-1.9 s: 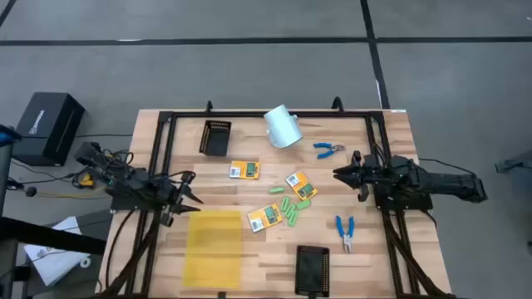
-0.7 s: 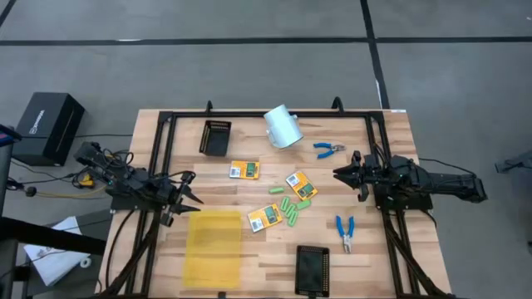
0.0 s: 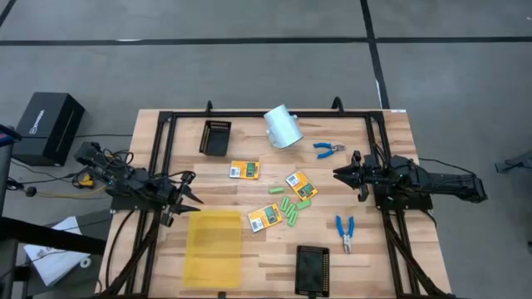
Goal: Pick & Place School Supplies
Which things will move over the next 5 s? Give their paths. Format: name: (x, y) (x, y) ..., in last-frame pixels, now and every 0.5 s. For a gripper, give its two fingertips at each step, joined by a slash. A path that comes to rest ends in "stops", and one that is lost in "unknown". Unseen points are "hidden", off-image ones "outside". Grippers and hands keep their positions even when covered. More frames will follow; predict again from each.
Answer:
robot's left gripper: (204, 204)/(201, 210) (204, 204)/(201, 210) (204, 204)/(201, 210) (204, 204)/(201, 210) (204, 204)/(201, 210) (204, 204)/(201, 210) (204, 204)/(201, 210) (200, 201)/(197, 207) (176, 183)/(172, 189) (173, 157)/(170, 162) (233, 163)/(231, 169)
robot's right gripper: (334, 175)/(333, 172) (334, 175)/(333, 172) (334, 175)/(333, 172) (334, 175)/(333, 172) (334, 175)/(333, 172) (334, 174)/(334, 170) (349, 162)/(347, 159) (352, 151)/(350, 149) (358, 146)/(356, 143) (369, 138)/(367, 135) (348, 120)/(348, 116)

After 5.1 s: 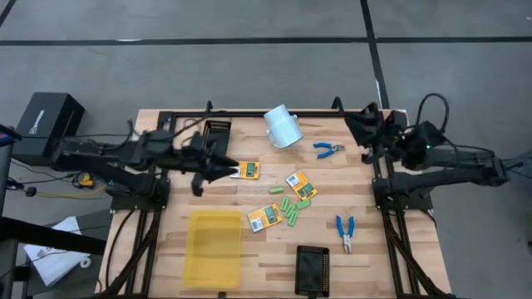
robot's left gripper: (240, 164)/(239, 169) (246, 161)/(247, 166) (245, 144)/(246, 149) (243, 140)/(245, 145) (243, 138)/(245, 142) (242, 131)/(245, 135) (239, 125)/(242, 129) stops
robot's right gripper: (341, 119)/(341, 115) (329, 133)/(331, 129) (335, 140)/(337, 137) (326, 142)/(328, 138) (300, 139)/(300, 136) (315, 134)/(316, 132) (319, 144)/(321, 141) (321, 145)/(325, 138) (325, 145)/(329, 139) stops

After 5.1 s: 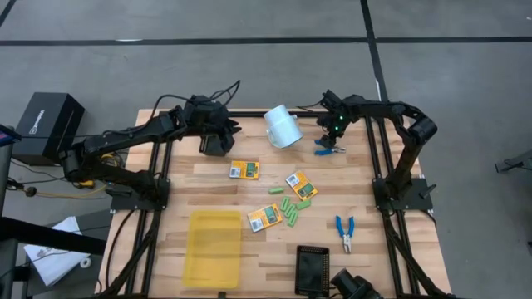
blue-handled pliers: (328, 148) (328, 147) (327, 145) (324, 154) (321, 164) (315, 212) (317, 238) (316, 252) (319, 263) (320, 269) (313, 261)
robot's left gripper: (238, 124)/(241, 128) (235, 122)/(238, 126) (235, 122)/(238, 126) (235, 122)/(238, 126) (236, 120)/(238, 124) (237, 123)/(240, 127) (241, 130)/(243, 133) (253, 159)/(255, 163) (255, 164)/(257, 167) stops
robot's right gripper: (324, 147)/(329, 141) (324, 149)/(327, 146) (322, 143)/(323, 143) (321, 126)/(322, 125) (318, 155)/(319, 154) (310, 210)/(310, 208) (313, 239)/(313, 238) (309, 248)/(308, 246) (315, 277)/(314, 275) (315, 267)/(313, 266) (307, 258)/(306, 257)

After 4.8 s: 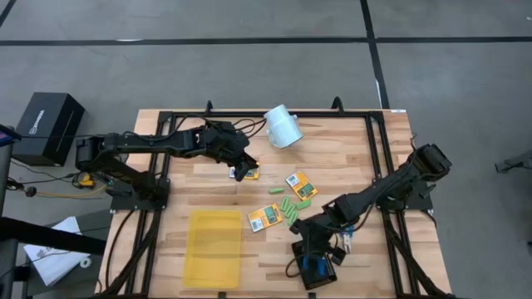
blue-handled pliers: (313, 260) (312, 263) (309, 261) (307, 254) (310, 241) (312, 237) (313, 239) stops
shallow black mesh basket: (314, 262) (314, 260) (312, 256) (310, 249) (312, 237) (314, 233) (315, 236) stops
robot's right gripper: (308, 259)/(307, 258) (307, 267)/(306, 266) (304, 262)/(303, 261) (301, 251)/(299, 250) (308, 244)/(299, 234) (310, 244)/(302, 235) (313, 245)/(305, 236) (320, 243)/(313, 233) (333, 231)/(336, 221) (332, 222)/(340, 216) (335, 224)/(343, 220)

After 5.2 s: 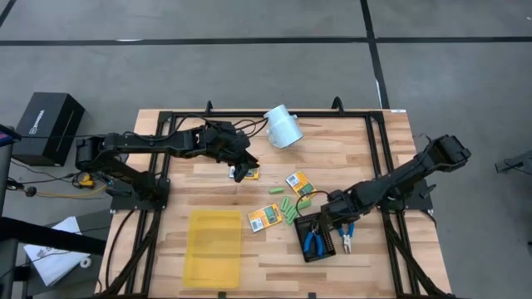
blue-handled pliers: (346, 233) (348, 231) (349, 229) (346, 223) (339, 214) (330, 222) (320, 240) (314, 246) (315, 236) stops
robot's left gripper: (258, 162)/(259, 166) (258, 162)/(259, 166) (259, 166)/(261, 170) (263, 157)/(264, 161) (253, 138)/(253, 139) (253, 139)/(254, 140) (253, 137)/(254, 139) (254, 139)/(254, 141) (254, 139)/(254, 141) (255, 141)/(255, 143) (256, 143)/(257, 145)
robot's right gripper: (334, 227)/(342, 223) (337, 224)/(343, 222) (338, 220)/(340, 219) (335, 216)/(336, 215) (328, 203)/(329, 202) (318, 206)/(319, 206) (304, 239)/(305, 239) (303, 237)/(304, 237) (303, 227)/(305, 226) (308, 229)/(309, 229) (308, 228)/(310, 227)

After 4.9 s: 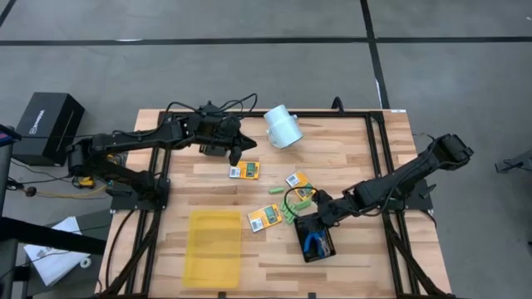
robot's left gripper: (256, 143)/(257, 145) (256, 143)/(257, 145) (255, 130)/(255, 132) (255, 140)/(255, 142) (265, 160)/(266, 167) (266, 166)/(268, 172) (250, 154)/(255, 159) (258, 157)/(263, 161) (255, 135)/(259, 139) (250, 136)/(254, 140) (234, 142)/(239, 146)
robot's right gripper: (308, 228)/(309, 227) (305, 229)/(312, 225) (289, 202)/(295, 200) (289, 161)/(293, 160) (297, 145)/(300, 143) (305, 135)/(306, 133) (306, 134)/(306, 131) (301, 148)/(302, 146) (287, 160)/(288, 159) (283, 160)/(286, 160) (259, 175)/(262, 174)

